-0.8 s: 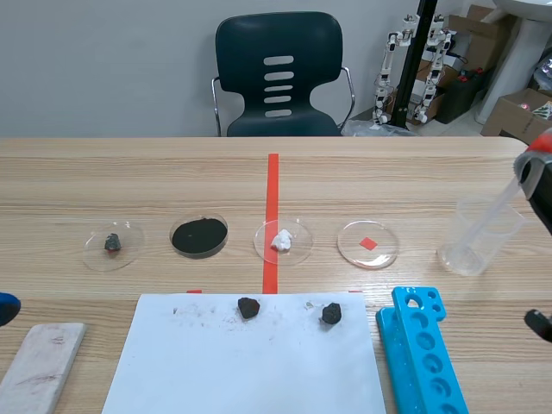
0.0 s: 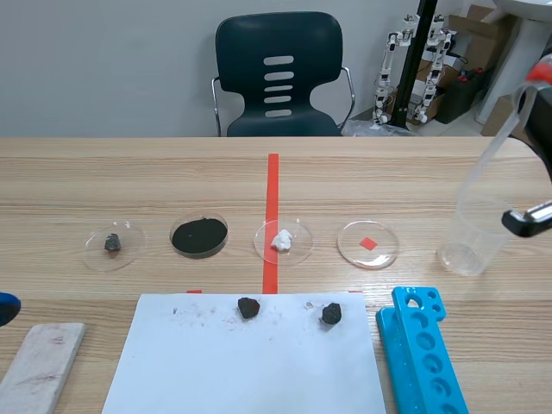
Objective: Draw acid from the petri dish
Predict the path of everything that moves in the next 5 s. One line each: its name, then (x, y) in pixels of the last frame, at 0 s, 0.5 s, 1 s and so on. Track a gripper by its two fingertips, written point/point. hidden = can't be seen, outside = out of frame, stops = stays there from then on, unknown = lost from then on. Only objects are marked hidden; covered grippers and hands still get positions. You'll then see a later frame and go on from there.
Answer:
clear plastic dropper with red band: (509, 124) (471, 129) (434, 133) (391, 166) (371, 201) (370, 208) stops
robot's right gripper: (530, 97)/(532, 96) (501, 98)/(503, 97) (447, 107)/(449, 106) (400, 141)/(402, 140) (377, 179)/(378, 178) (376, 190)/(377, 189) (376, 190)/(377, 189) (375, 189)/(378, 187) stops

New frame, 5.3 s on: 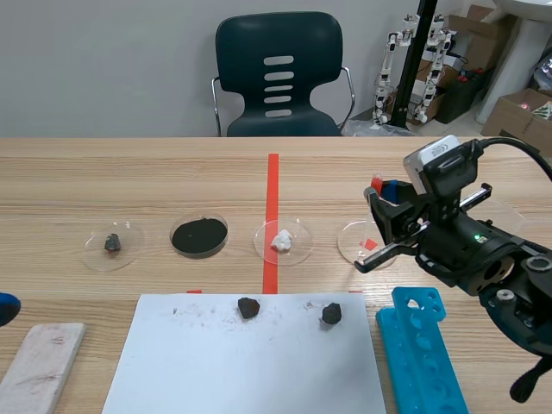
clear plastic dropper with red band: (370, 210) (370, 210) (380, 184) (392, 153) (402, 125) (405, 120) stops
robot's right gripper: (373, 190)/(380, 186) (373, 190)/(380, 186) (387, 166)/(395, 162) (391, 131)/(400, 126) (409, 86)/(421, 80) (414, 84)/(426, 78) stops

